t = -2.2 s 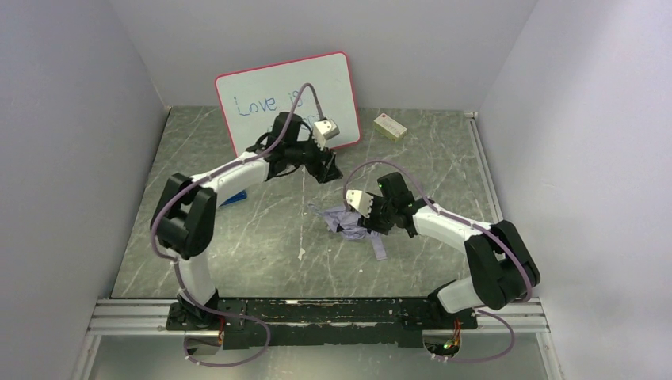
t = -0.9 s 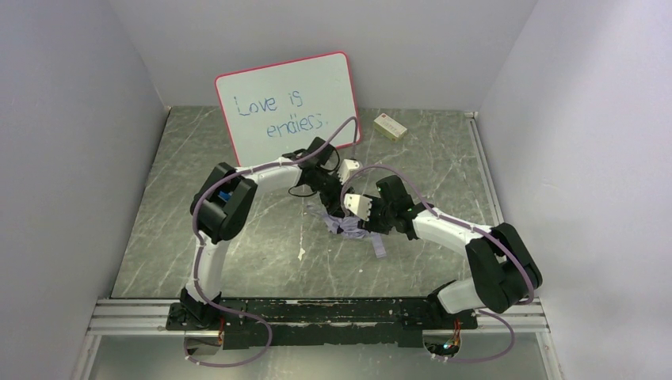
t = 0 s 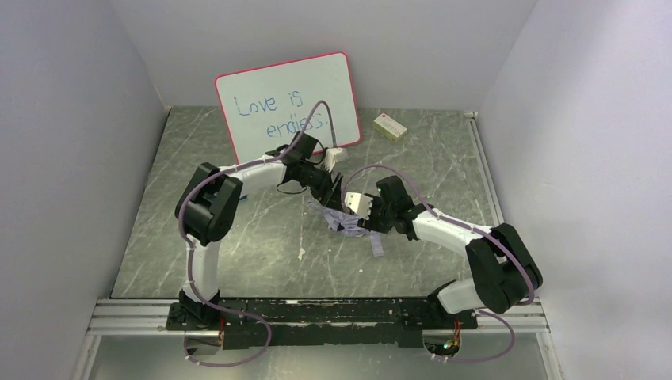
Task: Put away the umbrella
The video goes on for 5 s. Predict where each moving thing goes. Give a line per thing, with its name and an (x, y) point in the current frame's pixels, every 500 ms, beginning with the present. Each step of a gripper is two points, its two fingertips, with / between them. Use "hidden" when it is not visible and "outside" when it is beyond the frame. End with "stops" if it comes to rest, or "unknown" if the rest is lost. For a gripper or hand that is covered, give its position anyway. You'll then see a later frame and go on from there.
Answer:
robot's left gripper: (340, 201)/(347, 211) (343, 207)/(352, 219) (347, 210)/(354, 223) (351, 218)/(353, 222) stops
robot's right gripper: (374, 222)/(377, 209) (375, 221)/(378, 208) (375, 221)/(378, 208) (375, 220)/(378, 207) (369, 208)/(380, 191) (384, 206)/(399, 207) (384, 235)/(400, 243) (378, 234)/(394, 237) (374, 238)/(392, 240) (375, 238)/(389, 240) (378, 238)/(386, 239)

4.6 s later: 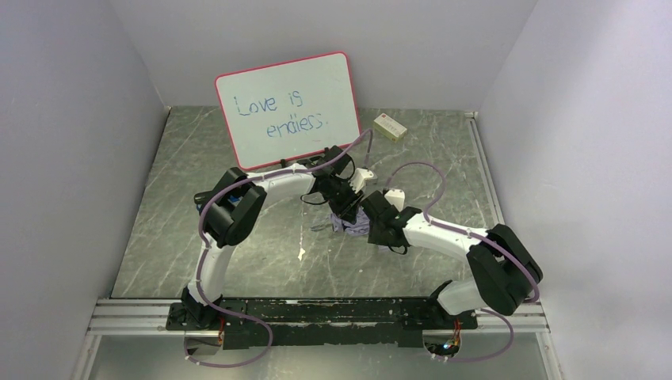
robot's right gripper: (376, 238)/(388, 240) (379, 238)/(385, 239) (381, 238)/(381, 238) (376, 245)/(376, 245) (372, 256)/(373, 256) (376, 257)/(376, 257) (380, 256)/(382, 257) (380, 256)/(388, 265) (386, 250)/(395, 260) (406, 223)/(415, 234) (399, 249)/(406, 260)

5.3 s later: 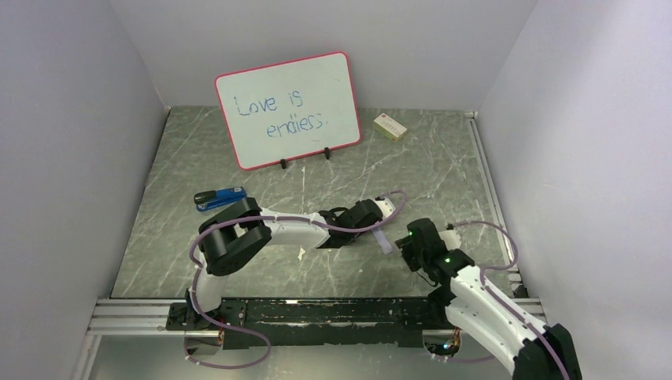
robot's left gripper: (350, 218)/(354, 224) (350, 217)/(354, 224) (350, 216)/(354, 223) (350, 211)/(352, 218) (351, 208)/(352, 215) (351, 208)/(352, 215) (351, 208)/(352, 215) (352, 207)/(353, 215) (347, 204)/(351, 230) (313, 160)/(326, 181) (336, 167)/(341, 182)
robot's right gripper: (398, 242)/(404, 254) (411, 209)/(420, 219) (415, 148)/(426, 156) (393, 161)/(403, 154) (383, 192)/(383, 179) (374, 209)/(372, 196) (372, 214)/(372, 203) stops

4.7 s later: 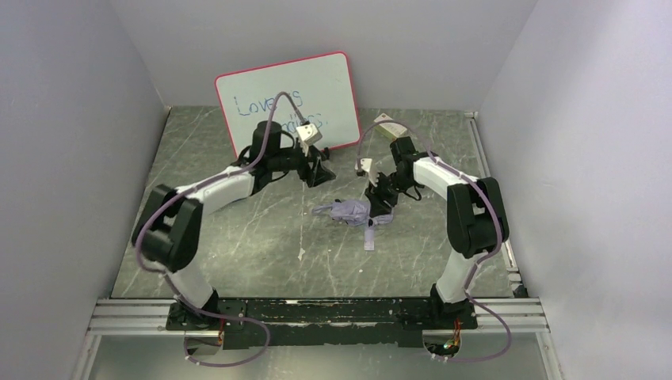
lavender folded umbrella: (358, 212) (357, 208) (357, 198) stops
robot's left gripper: (327, 160)/(336, 177) (337, 180)/(341, 196) (350, 188)/(353, 205) (355, 175)/(357, 193) (353, 184)/(355, 200) (361, 192)/(362, 208) (360, 194)/(360, 211) (358, 195)/(359, 210) (355, 197)/(356, 210) stops
robot's right gripper: (372, 214)/(374, 204) (372, 212)/(375, 200) (373, 204)/(376, 192) (373, 203)/(376, 191) (374, 203)/(376, 191) (374, 203)/(376, 191) (374, 203)/(375, 191) (374, 203)/(375, 191) (373, 203)/(375, 191) (373, 202)/(375, 191) (371, 193)/(376, 177)

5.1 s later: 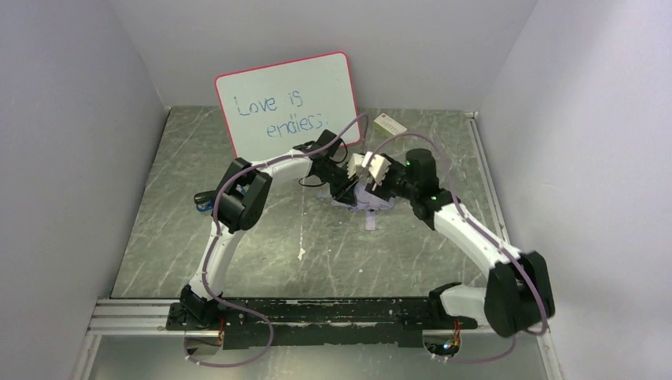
robot's right gripper: (370, 184)/(378, 167) (387, 184)/(399, 188) (377, 226)/(383, 238) (380, 231)/(386, 244) (378, 223)/(383, 235) (381, 218)/(386, 230) (377, 207)/(381, 219) (371, 203)/(378, 213) (371, 200)/(379, 207) (370, 203)/(379, 208) (368, 207)/(376, 212)

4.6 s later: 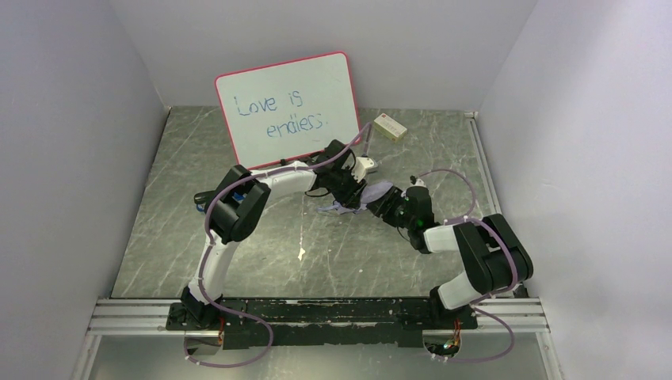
lavender folded umbrella: (363, 197) (363, 197) (363, 197) (364, 197) (364, 197) (364, 197) (369, 202) (375, 207) stops
robot's right gripper: (368, 204)/(376, 209) (371, 205)/(379, 210) (373, 203)/(382, 208) (371, 208)/(380, 214) (373, 212)/(378, 216) (375, 217)/(375, 218) (381, 223)/(381, 223) (385, 226)/(385, 226) (388, 221)/(388, 221) (388, 210)/(388, 211) (388, 205)/(388, 205)

